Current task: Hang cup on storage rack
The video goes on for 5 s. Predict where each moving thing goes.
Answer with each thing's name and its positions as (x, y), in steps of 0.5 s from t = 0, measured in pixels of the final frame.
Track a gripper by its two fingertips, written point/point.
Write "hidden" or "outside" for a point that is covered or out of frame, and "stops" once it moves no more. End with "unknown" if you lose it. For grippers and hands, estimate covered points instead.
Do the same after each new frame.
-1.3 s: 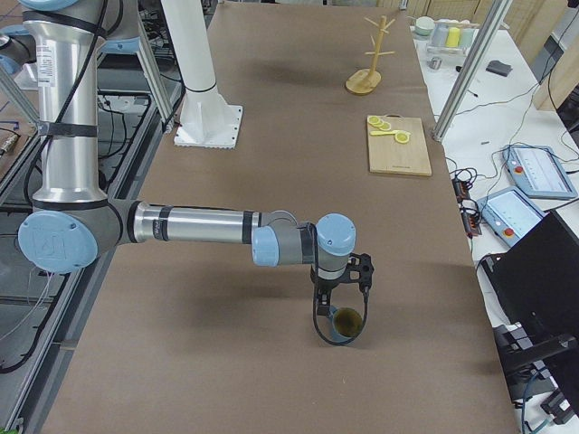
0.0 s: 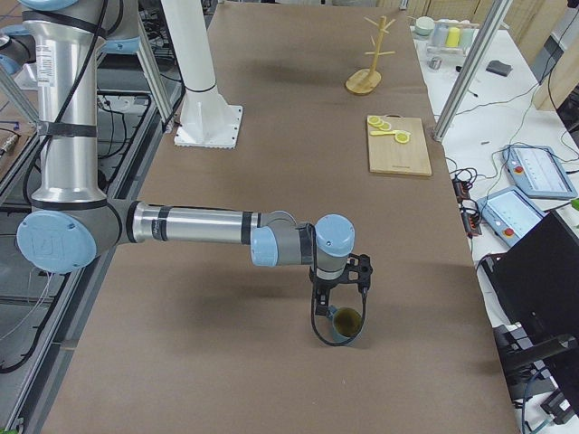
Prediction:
dark teal cup: (346, 325) (346, 325) (346, 325) (346, 325) (346, 325) (348, 321) (352, 298) (353, 234) (337, 185) (318, 139) (308, 118)
robot's right gripper: (322, 277)/(320, 308) (326, 284)/(325, 315) (349, 305)/(351, 338) (353, 316)/(355, 349) (348, 324)/(348, 352) (347, 332)/(347, 345) (358, 314)/(358, 315) (357, 245)/(357, 246) (333, 168)/(333, 168) (314, 128)/(313, 129) (307, 119)/(307, 120)

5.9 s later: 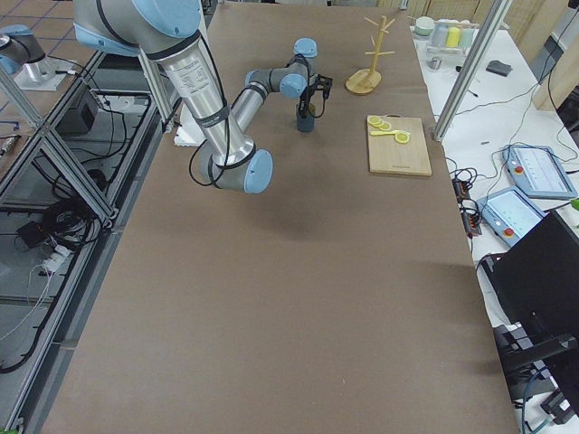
robot's left gripper: outside/(329, 4) (330, 18)/(329, 24) (323, 38)/(321, 43) (320, 50)/(314, 54) (319, 71)/(310, 76) (323, 87)/(311, 91) (314, 95)/(300, 98) (308, 100)/(294, 101) (306, 104)/(291, 106) (304, 110)/(290, 113) (299, 114)/(291, 116)
robot's right gripper: (306, 110)/(304, 118) (322, 109)/(316, 127) (335, 131)/(330, 151) (345, 159)/(343, 180) (357, 180)/(357, 201) (359, 181)/(358, 203) (358, 182)/(357, 204) stops

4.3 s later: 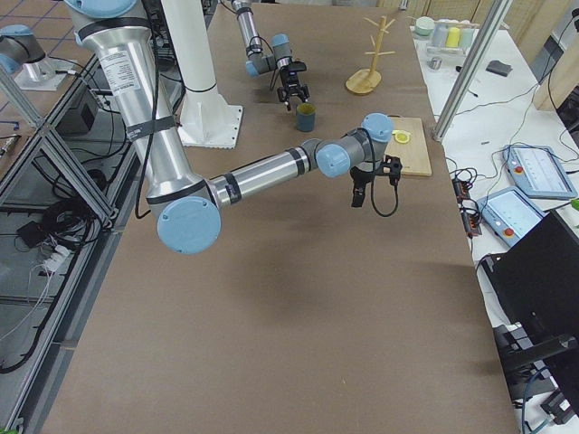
dark teal cup: (306, 118) (306, 115) (306, 113) (326, 95) (350, 75) (363, 61) (375, 48) (380, 41) (384, 36) stops
robot's left gripper: (304, 108)/(290, 110) (303, 112)/(290, 115) (295, 115)/(291, 116) (311, 102)/(308, 103) (342, 75)/(340, 75) (353, 59)/(353, 57) (364, 47)/(365, 43) (371, 37)/(373, 33) (376, 32)/(378, 27) stops

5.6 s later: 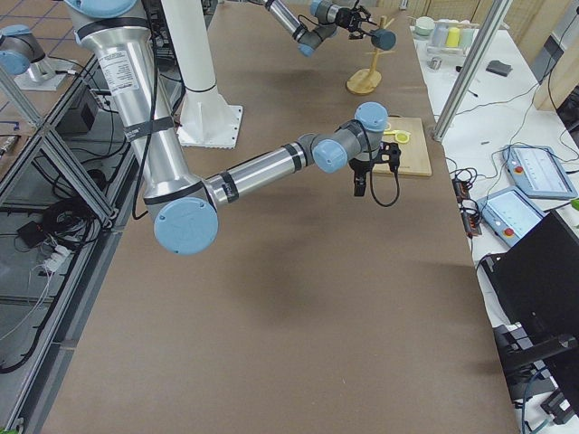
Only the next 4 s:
robot's left gripper: (373, 33)/(375, 25) (366, 36)/(373, 15) (355, 31)/(360, 12) (356, 25)/(356, 12) (358, 9)/(357, 11) outside/(351, 6) outside outside outside
robot's right gripper: (357, 172)/(357, 195) (357, 172)/(357, 194) (357, 172)/(357, 195) (364, 173)/(365, 196) (373, 182)/(374, 205) (385, 207)/(388, 232) (384, 246)/(390, 273) (365, 273)/(371, 303) (355, 277)/(360, 308)

